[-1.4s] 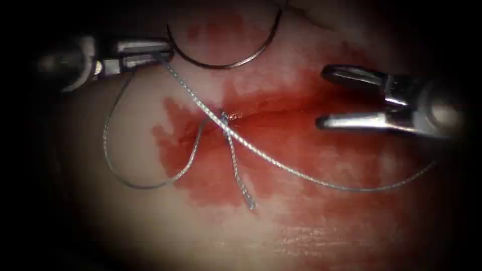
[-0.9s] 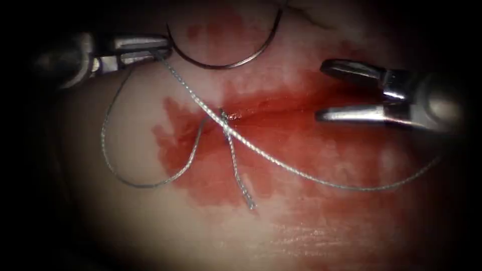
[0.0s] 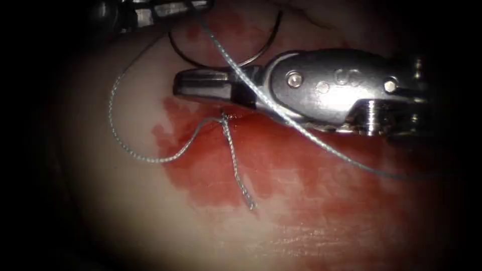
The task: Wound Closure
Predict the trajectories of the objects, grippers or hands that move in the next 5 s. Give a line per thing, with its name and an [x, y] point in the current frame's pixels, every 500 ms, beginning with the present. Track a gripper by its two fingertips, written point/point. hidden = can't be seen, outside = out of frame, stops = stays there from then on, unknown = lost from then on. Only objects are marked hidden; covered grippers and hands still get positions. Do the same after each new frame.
curved suture needle: [227, 55] [229, 59] [230, 62] [232, 66] [232, 67] [231, 70] stops
braided suture thread: [245, 113] [243, 125] [242, 137] [230, 148] [191, 151] [203, 142] [220, 153] [228, 161] [228, 161] [222, 162] [219, 161]
left gripper: [212, 0]/[212, 5] [206, 5]/[206, 14] [200, 10]/[200, 22] [191, 34]/[192, 48] [178, 118]/[178, 133] [190, 141]/[189, 153] [205, 142]/[204, 152] [205, 146]/[204, 156] [197, 140]/[196, 150] [192, 149]/[190, 158] [190, 152]/[188, 161]
right gripper: [175, 78]/[173, 90] [136, 94]/[134, 105] [96, 110]/[94, 121] [64, 106]/[63, 117] [76, 30]/[74, 41] [128, 11]/[130, 20] [184, 66]/[209, 101] [217, 128]/[247, 153] [215, 166]/[248, 186] [204, 168]/[254, 194] [217, 165]/[247, 181]

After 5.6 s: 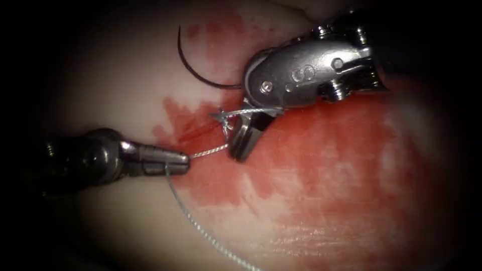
curved suture needle: [230, 72] [230, 76] [230, 79] [230, 81] [231, 80] [233, 78] [244, 78] [247, 78] [246, 84] stops
braided suture thread: [215, 161] [217, 163] [225, 148] [224, 145] [223, 147] [220, 147] [224, 147] [224, 147] [212, 134] [209, 137] [197, 148]
left gripper: [189, 159]/[188, 169] [208, 205]/[206, 215] outside outside outside outside outside outside outside outside outside
right gripper: [231, 156]/[240, 160] [213, 138]/[222, 143] [195, 98]/[202, 102] [183, 87]/[191, 93] [181, 89]/[188, 96] [186, 74]/[193, 81] [192, 69]/[199, 77] [192, 61]/[199, 69] [267, 0]/[291, 48] [235, 10]/[259, 68] [177, 53]/[192, 99]

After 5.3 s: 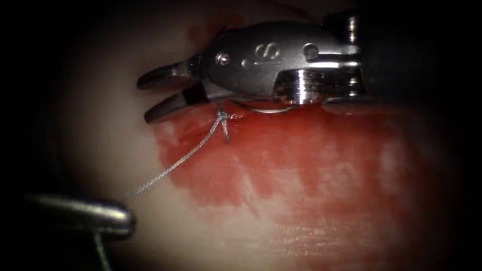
braided suture thread: [188, 156] [188, 169] [215, 151] [221, 149] [222, 148] [222, 147] [221, 143] [220, 139] [219, 135] [217, 135] [215, 135]
left gripper: [133, 216]/[131, 231] [206, 123]/[204, 145] [225, 51]/[223, 69] [241, 57]/[240, 71] [233, 75]/[232, 86] [221, 94]/[220, 103] [219, 104]/[218, 114] [217, 115]/[215, 124] [215, 125]/[213, 135] [213, 130]/[212, 140] [212, 135]/[211, 145]
right gripper: [139, 84]/[146, 118] [105, 135]/[114, 160] [95, 166]/[104, 196] [110, 194]/[115, 208] [152, 167]/[157, 181] [199, 132]/[203, 147] [210, 104]/[208, 119] [222, 77]/[213, 91] [233, 50]/[218, 62] [229, 56]/[215, 66] [224, 62]/[212, 69]

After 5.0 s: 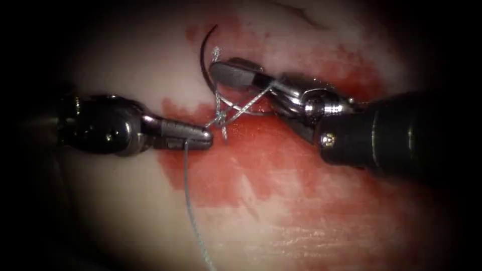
curved suture needle: [238, 89] [242, 88] [245, 88] [248, 89] [250, 88] [249, 90] [251, 86] [255, 82] [257, 79] [255, 79] [252, 82]
braided suture thread: [215, 135] [210, 135] [211, 135] [212, 135] [210, 135] [208, 142] [215, 139] [225, 135] [229, 129] [228, 130] [205, 138]
left gripper: [212, 135]/[211, 145] [203, 138]/[202, 147] [202, 139]/[200, 148] [202, 139]/[200, 148] [196, 141]/[195, 151] [184, 87]/[184, 97] outside outside outside outside outside
right gripper: [224, 62]/[212, 69] [207, 60]/[202, 65] [213, 59]/[202, 66] [224, 58]/[203, 69] [220, 51]/[213, 58] [223, 102]/[220, 107] [229, 143]/[226, 149] [235, 178]/[231, 185] [245, 172]/[240, 181] [249, 175]/[244, 186] [269, 136]/[256, 177]

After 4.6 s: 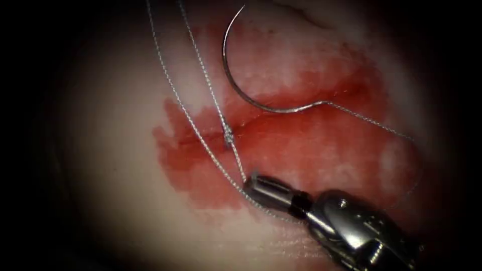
braided suture thread: [227, 131] [199, 140] [178, 144] [165, 149] [159, 151] [155, 151] [139, 155] [121, 160] [107, 164] [166, 173] [301, 151]
right gripper: [250, 177]/[245, 188] [274, 125]/[258, 174] [247, 79]/[227, 142] [199, 80]/[180, 135] [176, 77]/[156, 130] [165, 77]/[145, 129] [216, 87]/[198, 142] [282, 99]/[266, 158] [320, 109]/[306, 169] [332, 115]/[319, 175] [330, 121]/[318, 184]

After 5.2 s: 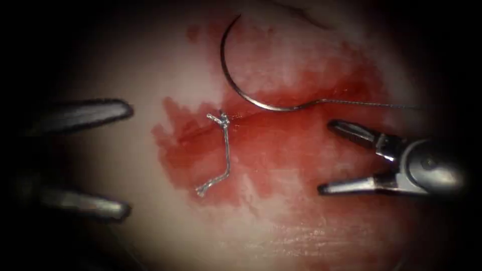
braided suture thread: [346, 128] [365, 104] stops
left gripper: [133, 109]/[130, 212] [189, 161]/[195, 235] [207, 145]/[215, 201] [207, 156]/[214, 208] [206, 162]/[212, 209] [197, 165]/[201, 195] [193, 169]/[194, 181] [208, 163]/[209, 185] [223, 158]/[224, 192] [218, 166]/[221, 197] [213, 174]/[218, 202]
right gripper: [328, 124]/[318, 190] [320, 125]/[310, 191] [305, 126]/[294, 193] [304, 127]/[293, 194] [303, 128]/[292, 195] [299, 129]/[288, 196] [288, 130]/[278, 198] [273, 131]/[264, 196] [274, 131]/[265, 196] [272, 133]/[264, 199] [271, 135]/[262, 202]

